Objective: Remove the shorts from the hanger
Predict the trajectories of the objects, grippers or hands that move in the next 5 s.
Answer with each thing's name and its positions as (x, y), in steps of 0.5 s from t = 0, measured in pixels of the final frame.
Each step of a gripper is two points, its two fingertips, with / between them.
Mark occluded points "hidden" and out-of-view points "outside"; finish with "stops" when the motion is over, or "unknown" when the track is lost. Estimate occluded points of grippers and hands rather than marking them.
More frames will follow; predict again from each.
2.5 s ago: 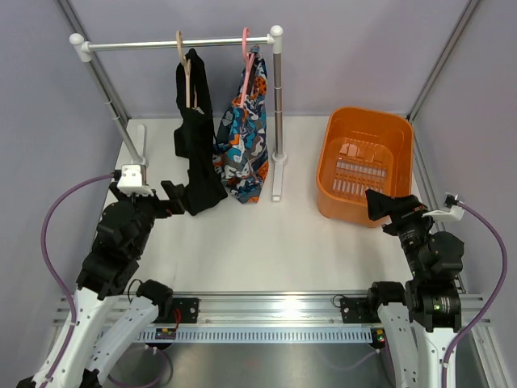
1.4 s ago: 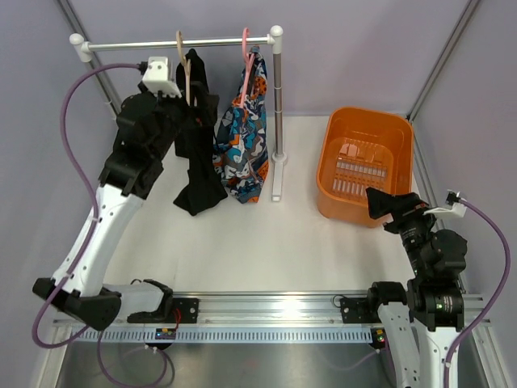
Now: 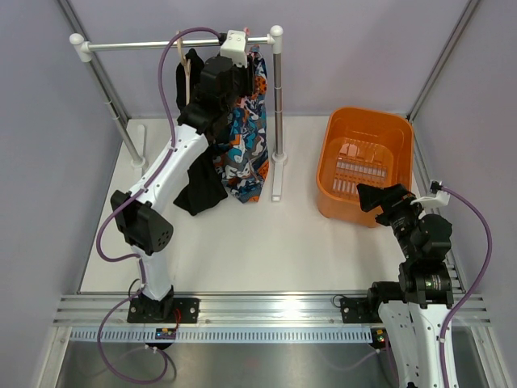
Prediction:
colourful patterned shorts: (242, 136) (241, 136) (238, 136) (231, 157) (231, 192) (232, 210) (228, 216) (224, 221) (219, 224) (226, 222) (278, 187)
black shorts: (198, 137) (198, 137) (198, 137) (190, 135) (189, 132) (192, 131) stops
pink hanger: (246, 89) (240, 88) (234, 88) (224, 119) (231, 166) (239, 191) (237, 202) (233, 206) (228, 208) (225, 194) (221, 169)
robot's left gripper: (241, 72)/(252, 74) (246, 74)/(247, 74) (239, 68)/(240, 68) (227, 99)/(228, 100) (250, 165)/(251, 165) (252, 181)/(253, 182) (252, 195)/(253, 195) (247, 195)/(248, 196) (242, 197)/(243, 198) (222, 196)/(223, 197) (247, 143)/(249, 144)
robot's right gripper: (360, 184)/(378, 194) (360, 184)/(378, 193) (358, 184)/(377, 193) (350, 185)/(370, 193) (332, 178)/(351, 180) (285, 188)/(305, 187) (275, 181)/(294, 180) (273, 180)/(287, 180) (274, 176)/(274, 176) (291, 163)/(291, 163) (272, 172)/(272, 172)

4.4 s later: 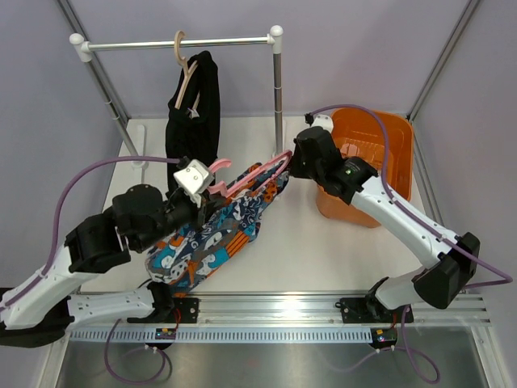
colourful patterned shorts: (215, 229) (268, 194) (321, 160) (372, 131) (364, 186) (360, 189) (360, 189) (360, 185) (360, 181) (359, 166) (362, 167)
pink hanger: (225, 199) (222, 174) (219, 150) (219, 134) (224, 152) (223, 156) (225, 165) (225, 171) (226, 172) (228, 152) (229, 127)
robot's left gripper: (224, 197)/(225, 198) (235, 158)/(236, 158) (239, 95)/(240, 95) (216, 126)/(217, 126) (221, 141)/(222, 141) (220, 145)/(222, 145) (222, 153)/(223, 153) (227, 158)/(229, 158) (225, 155)/(226, 155) (229, 131)/(230, 131) (232, 105)/(233, 105)
robot's right gripper: (291, 163)/(291, 163) (278, 171)/(278, 171) (309, 119)/(309, 119) (461, 28)/(461, 28) (393, 108)/(393, 108) (372, 114)/(397, 128) (340, 207)/(362, 217) (335, 220)/(349, 231) (343, 210)/(343, 210) (377, 132)/(377, 132) (382, 140)/(382, 140)

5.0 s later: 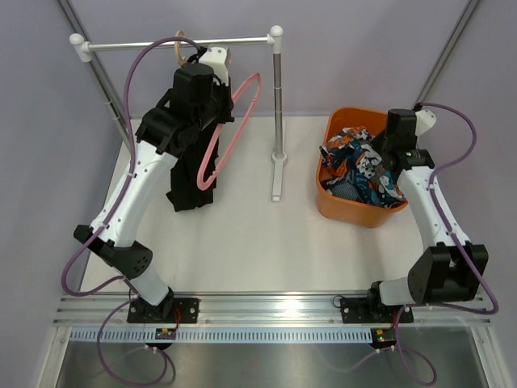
pink hanger: (229, 125) (230, 100) (233, 97) (234, 91) (235, 92) (238, 93) (237, 92) (235, 94) stops
beige hanger: (186, 93) (186, 93) (186, 93) (186, 93) hidden (186, 93) hidden hidden hidden hidden (174, 94)
robot's left gripper: (231, 104)/(232, 104) (230, 79)/(231, 79) (233, 72)/(234, 72) (232, 76)/(241, 77) (210, 67)/(233, 70) (181, 86)/(204, 86) (181, 84)/(202, 83) (176, 82)/(196, 81) (183, 82)/(190, 82) (187, 82)/(188, 82) (173, 78)/(174, 78)
robot's right gripper: (380, 141)/(380, 141) (358, 167)/(358, 167) (352, 173)/(352, 173) (349, 176)/(349, 176) (346, 174)/(352, 179) (344, 160)/(360, 173) (350, 151)/(369, 165) (357, 139)/(377, 153) stops

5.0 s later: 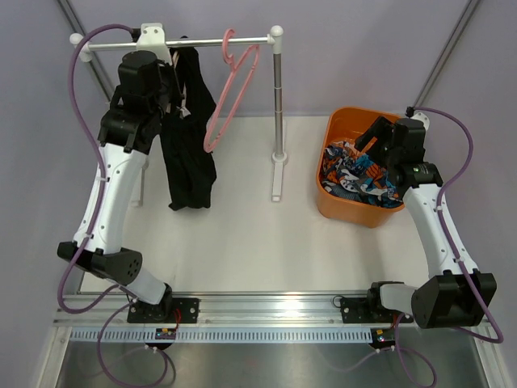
black shorts: (187, 127) (191, 185) (201, 219) (217, 228) (225, 228) (228, 229) (228, 233) (228, 233) (237, 231) (233, 237) (321, 151)
beige hanger: (174, 94) (185, 155) (209, 199) (237, 213) (243, 211) (237, 209) (231, 210) (226, 209) (228, 198) (256, 139) (199, 90)
robot's left gripper: (172, 78)/(172, 78) (175, 141)/(175, 141) (219, 203)/(220, 203) (256, 208)/(256, 208) (257, 210)/(257, 210) (236, 212)/(237, 212) (231, 214)/(231, 214) (225, 214)/(225, 214) (219, 215)/(220, 215) (244, 152)/(245, 153) (191, 76)/(192, 76)
robot's right gripper: (357, 140)/(377, 153) (352, 145)/(372, 157) (320, 173)/(343, 177) (274, 207)/(297, 205) (284, 198)/(285, 198) (299, 171)/(299, 171) (292, 177)/(292, 177) (299, 164)/(299, 164) (307, 162)/(307, 162) (279, 181)/(279, 181) (350, 79)/(350, 79)

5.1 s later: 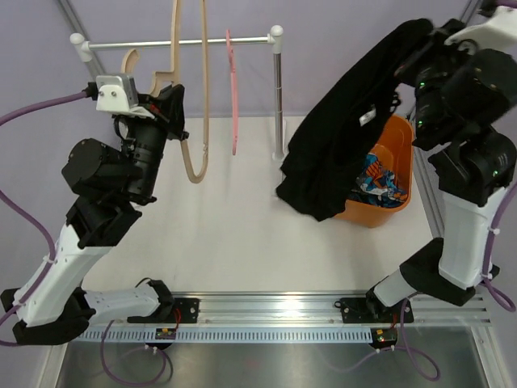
black shorts: (347, 125) (358, 161) (364, 177) (362, 176) stops
beige hanger: (182, 77) (196, 108) (194, 130) (187, 134) (189, 118) (198, 98) (199, 90) (199, 89) (196, 93) stops
robot's left gripper: (181, 85)/(182, 85) (202, 122)/(203, 122) (190, 135)/(191, 135) (180, 133)/(180, 133) (188, 102)/(189, 102) (193, 86)/(194, 86) (196, 80)/(196, 80) (198, 75)/(199, 75) (194, 78)/(202, 78) (184, 70)/(200, 68) (183, 75)/(201, 74)
robot's right gripper: (416, 35)/(416, 35) (399, 78)/(399, 78) (338, 170)/(338, 170) (323, 179)/(324, 180) (318, 170)/(333, 178) (326, 152)/(343, 161) (328, 152)/(346, 161) (327, 154)/(345, 163) (350, 152)/(372, 163) (371, 167)/(397, 182) (372, 184)/(397, 199)

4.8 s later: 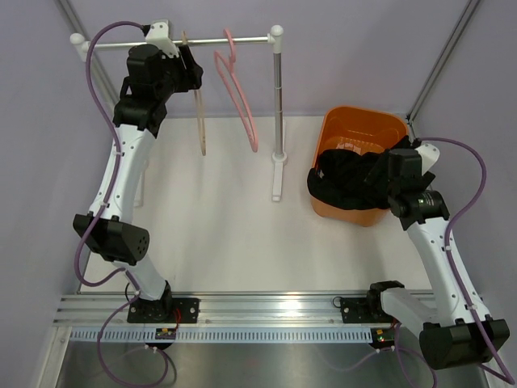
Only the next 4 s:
colourful patterned shorts: hidden hidden (358, 178) (358, 178) (358, 178) (358, 178) (353, 179) (346, 180) (345, 181)
black shorts: (359, 175) (359, 175) (357, 166) (360, 156) (362, 155) (360, 162) (355, 164) (348, 166) (346, 167)
orange plastic basket: (359, 165) (359, 165) (359, 165) (359, 165) (359, 165) (359, 165) (354, 166) (347, 167) (346, 168)
robot's left gripper: (183, 71)/(200, 69) (182, 84)/(199, 82) (167, 94)/(186, 91) (166, 103)/(186, 100) (164, 105)/(186, 102) (157, 118)/(184, 115) (153, 123)/(180, 120) (145, 134)/(179, 131) (141, 149)/(175, 146)
robot's right gripper: (375, 175)/(401, 190) (368, 186)/(385, 195) (366, 150)/(366, 150) (369, 97)/(369, 97) (369, 132)/(371, 134) (368, 145)/(383, 155) (354, 160)/(366, 166) (338, 158)/(362, 168) (356, 120)/(384, 133)

